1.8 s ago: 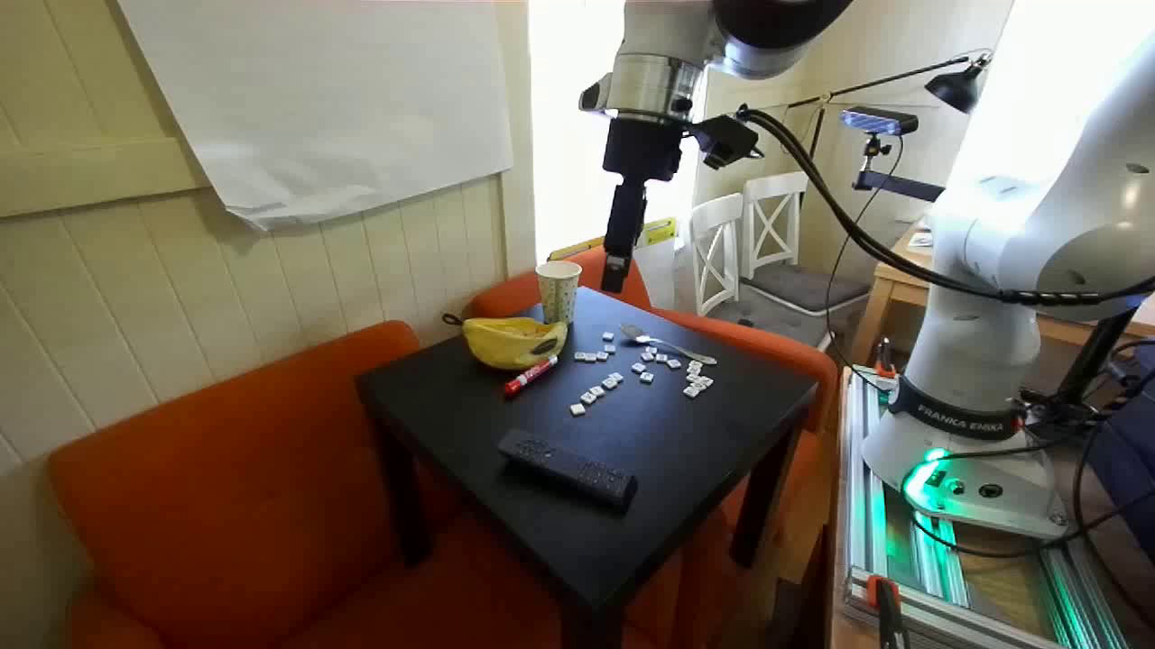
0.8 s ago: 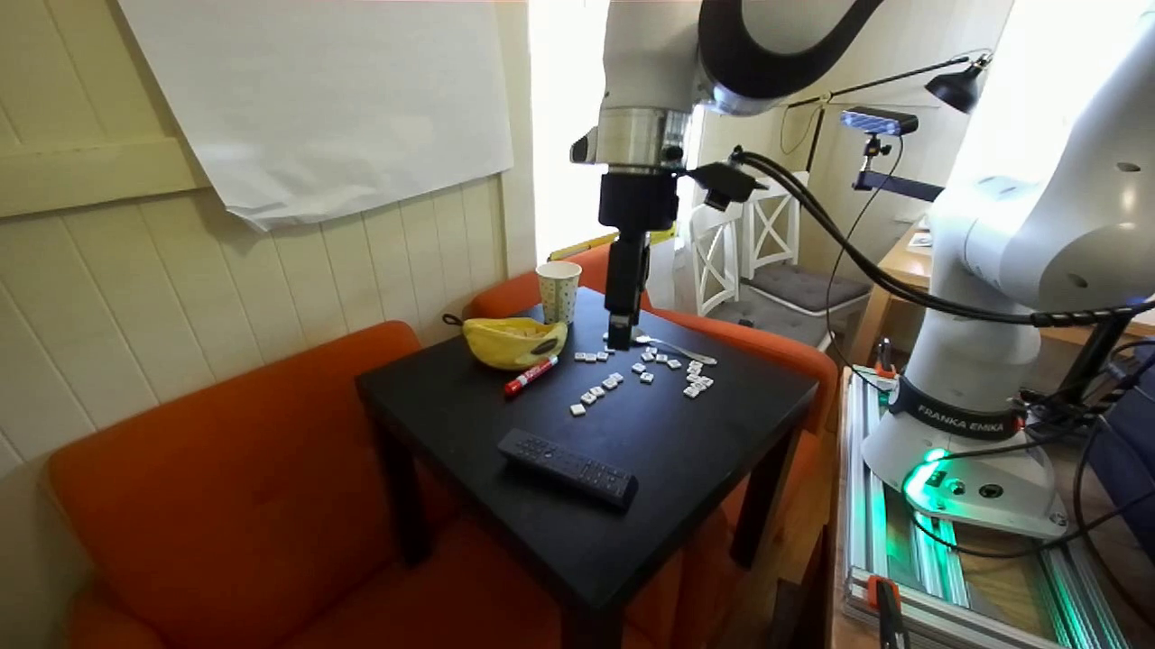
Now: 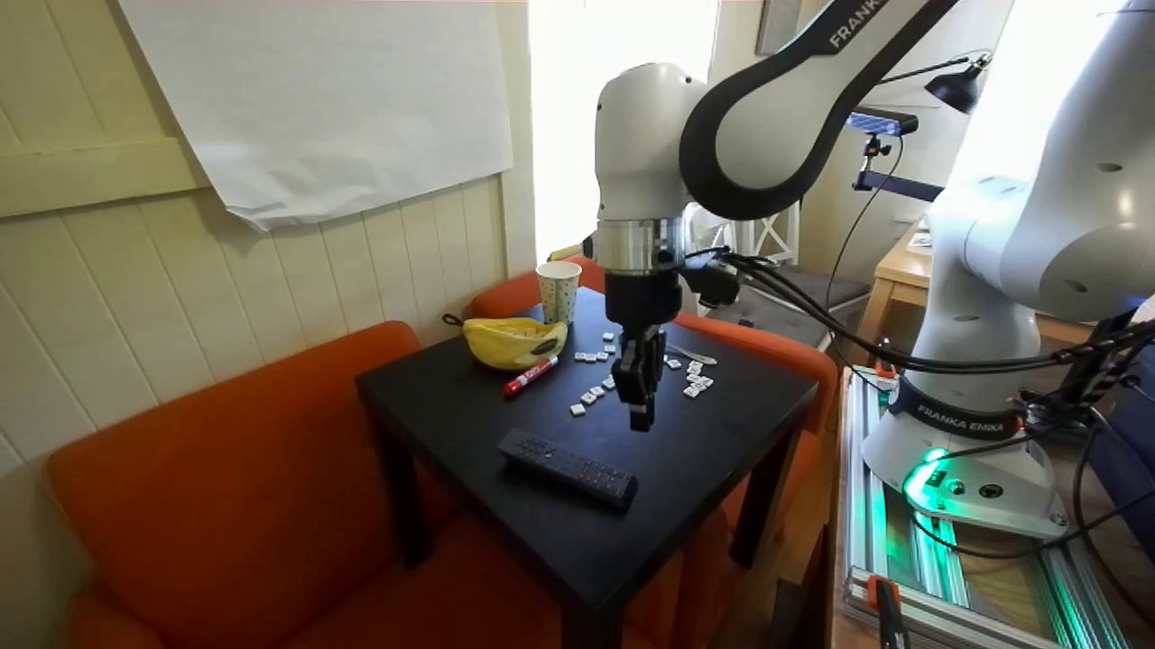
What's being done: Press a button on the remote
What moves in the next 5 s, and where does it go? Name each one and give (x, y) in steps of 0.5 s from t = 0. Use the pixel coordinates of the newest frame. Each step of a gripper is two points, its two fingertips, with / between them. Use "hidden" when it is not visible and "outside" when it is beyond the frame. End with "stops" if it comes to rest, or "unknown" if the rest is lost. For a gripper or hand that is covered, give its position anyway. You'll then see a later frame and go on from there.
gripper: (644, 421)/(640, 429) (648, 442)/(648, 442) (645, 457)/(645, 457) (647, 483)/(647, 483) (633, 494)/(633, 494) stops

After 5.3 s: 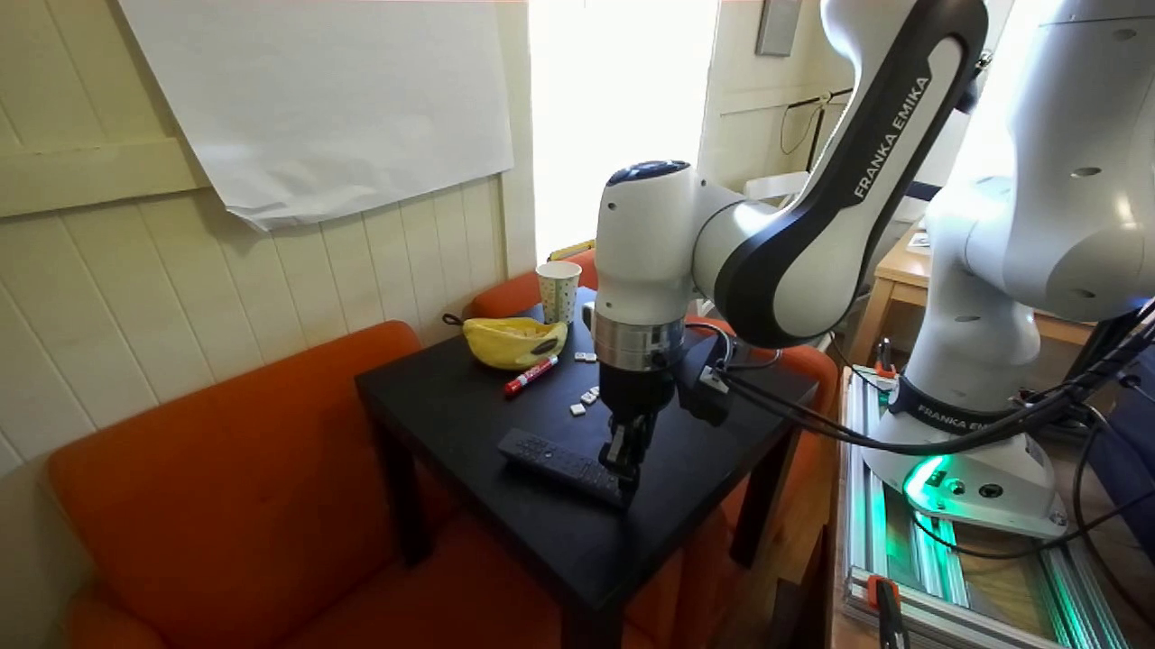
gripper: (628, 488)/(628, 489) (628, 489)/(627, 490) (629, 491)/(629, 492) (628, 494)/(628, 494) (628, 496)/(628, 496) (627, 495)/(627, 496) (615, 473)/(615, 473) (643, 428)/(637, 435) (682, 376)/(650, 396) (700, 340)/(644, 356) (703, 333)/(645, 346)

